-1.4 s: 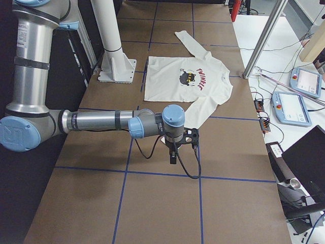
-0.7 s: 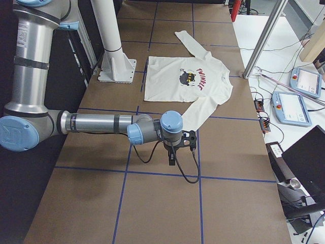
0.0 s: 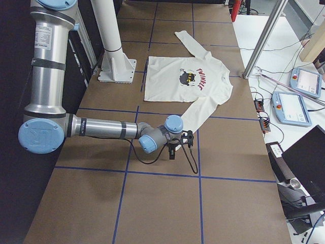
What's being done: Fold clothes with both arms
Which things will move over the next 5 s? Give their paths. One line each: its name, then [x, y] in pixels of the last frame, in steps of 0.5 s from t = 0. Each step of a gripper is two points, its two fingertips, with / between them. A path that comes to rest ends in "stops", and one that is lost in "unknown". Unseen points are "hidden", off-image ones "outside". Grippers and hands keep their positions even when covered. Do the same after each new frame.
robot's left gripper: outside outside outside outside outside outside outside outside outside [185, 9]/[184, 11] [186, 21]/[185, 24]
robot's right gripper: [172, 142]/[172, 156] [174, 144]/[173, 155] [174, 144]/[173, 154] [174, 146]/[173, 154] [173, 149]/[173, 149] [183, 118]/[183, 118] [195, 68]/[195, 68] [191, 47]/[191, 47] [189, 45]/[189, 47] [195, 43]/[192, 53] [198, 64]/[194, 76]

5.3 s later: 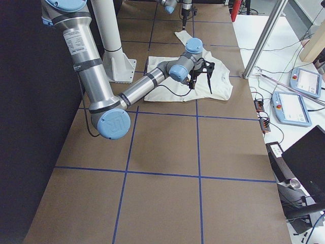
robot's left gripper: [184, 26]/[183, 30] [183, 28]/[182, 32] [183, 30]/[183, 32] [183, 30]/[183, 32] [184, 30]/[183, 32] [184, 31]/[184, 31] [188, 28]/[188, 28] [191, 34]/[191, 34] [196, 56]/[196, 56] [200, 75]/[200, 75] [199, 81]/[199, 81]
robot's right gripper: [197, 76]/[193, 88] [196, 80]/[192, 92] [196, 80]/[193, 92] [196, 80]/[192, 92] [196, 80]/[192, 92] [196, 80]/[192, 92] [198, 83]/[195, 96] [196, 99]/[194, 113] [190, 105]/[187, 120] [189, 109]/[186, 123] [188, 110]/[185, 125]

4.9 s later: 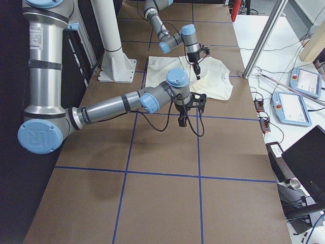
robot's left gripper: [199, 80]/[199, 80] [197, 86]/[197, 86] [194, 82]/[197, 84] [193, 66]/[195, 68] [190, 49]/[191, 51] [190, 47]/[191, 49] [190, 47]/[191, 50] [190, 48]/[191, 50] [190, 48]/[191, 50] [190, 47]/[191, 50] [178, 46]/[180, 48]
robot's right gripper: [188, 110]/[185, 125] [188, 110]/[184, 125] [189, 109]/[185, 124] [181, 102]/[177, 115] [167, 91]/[161, 102] [153, 92]/[147, 101] [149, 96]/[143, 104] [148, 98]/[144, 103] [147, 98]/[144, 103] [146, 100]/[146, 100] [143, 94]/[143, 94]

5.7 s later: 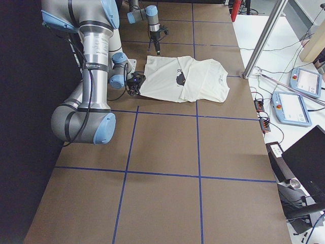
white long-sleeve shirt: [184, 80] [184, 80] [184, 80] [184, 80] [184, 80] [184, 80] [180, 79] [182, 79] [185, 79] [189, 80] [193, 81]
robot's left gripper: [157, 51]/[159, 55] [153, 49]/[156, 53] [148, 53]/[150, 56] [146, 55]/[147, 58] [146, 56]/[147, 59] [147, 57]/[147, 57] [143, 53]/[143, 53] [139, 47]/[139, 47] [162, 43]/[162, 44] [183, 46]/[183, 46] [195, 54]/[195, 54]
robot's right gripper: [140, 95]/[139, 95] [139, 94]/[139, 94] [139, 94]/[139, 94] [139, 93]/[139, 94] [139, 93]/[139, 94] [139, 94]/[139, 94] [137, 93]/[137, 93] [135, 88]/[134, 88] [158, 85]/[158, 85] [187, 89]/[186, 89] [203, 96]/[203, 96]

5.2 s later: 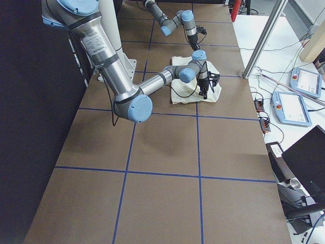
white long-sleeve shirt: [195, 81] [196, 81] [196, 82] [197, 82] [197, 82] [197, 82] [197, 82] [197, 82] [192, 83] [185, 85] [174, 88]
robot's left gripper: [197, 55]/[197, 55] [202, 56]/[202, 56] [202, 55]/[202, 55] [201, 54]/[202, 55] [200, 52]/[202, 55] [199, 51]/[202, 53] [199, 51]/[202, 53] [199, 50]/[201, 53] [199, 50]/[201, 53] [198, 49]/[200, 51] [190, 49]/[192, 51]
robot's right gripper: [206, 99]/[206, 99] [209, 102]/[209, 103] [210, 102]/[210, 102] [210, 102]/[210, 102] [211, 95]/[209, 98] [190, 97]/[187, 102] [181, 100]/[177, 105] [179, 101]/[175, 105] [177, 102]/[177, 102] [152, 94]/[152, 94] [130, 85]/[130, 86]

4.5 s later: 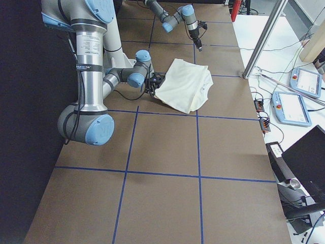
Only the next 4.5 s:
white long-sleeve shirt: [185, 85] [174, 88] [164, 91] [164, 91] [164, 91] [165, 90] [179, 82] [183, 79] [185, 79] [186, 78]
robot's left gripper: [198, 49]/[200, 51] [190, 49]/[192, 51] [173, 56]/[176, 58] [168, 61]/[170, 63] [170, 63]/[172, 65] [173, 63]/[173, 63] [191, 58]/[191, 58] [212, 60]/[212, 60] [203, 53]/[205, 54] [199, 50]/[202, 51]
robot's right gripper: [153, 94]/[153, 94] [130, 85]/[130, 86] [150, 80]/[143, 88] [158, 84]/[150, 93] [159, 85]/[150, 94] [159, 86]/[150, 95] [159, 85]/[150, 94] [160, 81]/[152, 90] [165, 77]/[158, 85] [163, 76]/[156, 84]

